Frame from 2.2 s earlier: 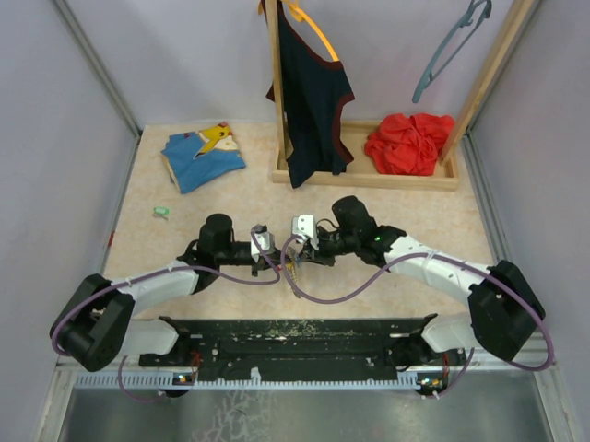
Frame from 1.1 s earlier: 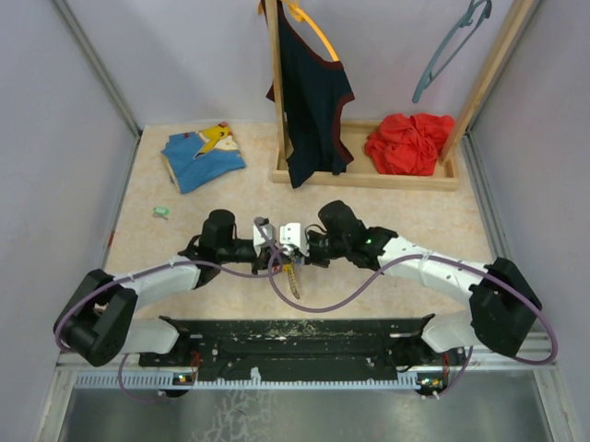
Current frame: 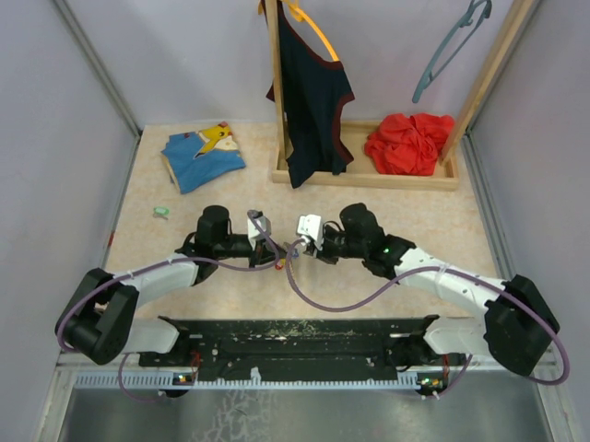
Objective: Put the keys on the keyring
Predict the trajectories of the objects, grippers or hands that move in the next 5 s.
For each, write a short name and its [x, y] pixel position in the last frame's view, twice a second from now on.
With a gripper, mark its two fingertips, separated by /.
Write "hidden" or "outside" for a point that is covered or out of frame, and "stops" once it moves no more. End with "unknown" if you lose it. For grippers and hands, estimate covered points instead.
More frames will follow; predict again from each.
robot's right gripper: [303, 252]/[304, 245] [295, 256]/[296, 248] [295, 253]/[295, 253] [294, 252]/[294, 251] [294, 252]/[294, 249] [299, 249]/[301, 239] [293, 256]/[294, 247] [291, 256]/[292, 253] [292, 258]/[293, 251] [290, 255]/[291, 249] [290, 252]/[290, 252]

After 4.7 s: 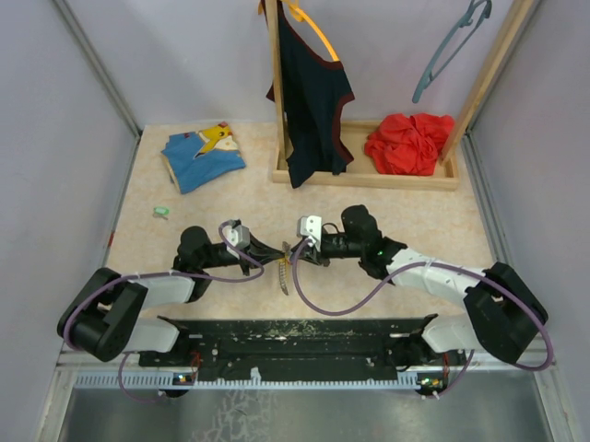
key with red tag: [288, 262] [293, 265] [294, 266] [294, 267] [294, 267] [287, 265] [275, 265] [275, 265] hidden hidden hidden
robot's left gripper: [284, 255]/[284, 255] [284, 253]/[285, 257] [285, 249]/[286, 258] [288, 250]/[288, 256] [288, 254]/[288, 254] [287, 251]/[287, 251] [284, 251]/[284, 251] [283, 249]/[283, 249] [283, 243]/[285, 250] [288, 245]/[289, 256] [291, 252]/[291, 261]

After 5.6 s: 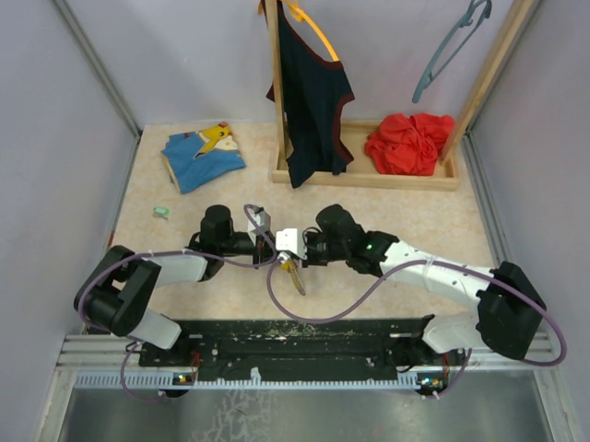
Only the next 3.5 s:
large keyring with yellow grip: [292, 272] [289, 272] [290, 270] [299, 263] [319, 250] [322, 250] [326, 249] [328, 249]
key with blue tag: [296, 263] [296, 265] [297, 262] [300, 255] [313, 242] [328, 244] [343, 246] [355, 248]
key with red tag: hidden [284, 266] [280, 263] [282, 254] [293, 237] [300, 235] [306, 232] [311, 229]
robot's left gripper: [293, 256]/[293, 256] [290, 254]/[290, 254] [288, 251]/[288, 251] [281, 233]/[286, 246] [244, 211]/[268, 224] [208, 217]/[234, 215] [180, 208]/[210, 207] [171, 216]/[204, 217]
robot's right gripper: [295, 253]/[295, 252] [295, 259]/[295, 258] [289, 257]/[289, 257] [303, 244]/[303, 243] [338, 237]/[339, 237] [352, 229]/[366, 225] [369, 222]/[397, 219] [370, 227]/[399, 224]

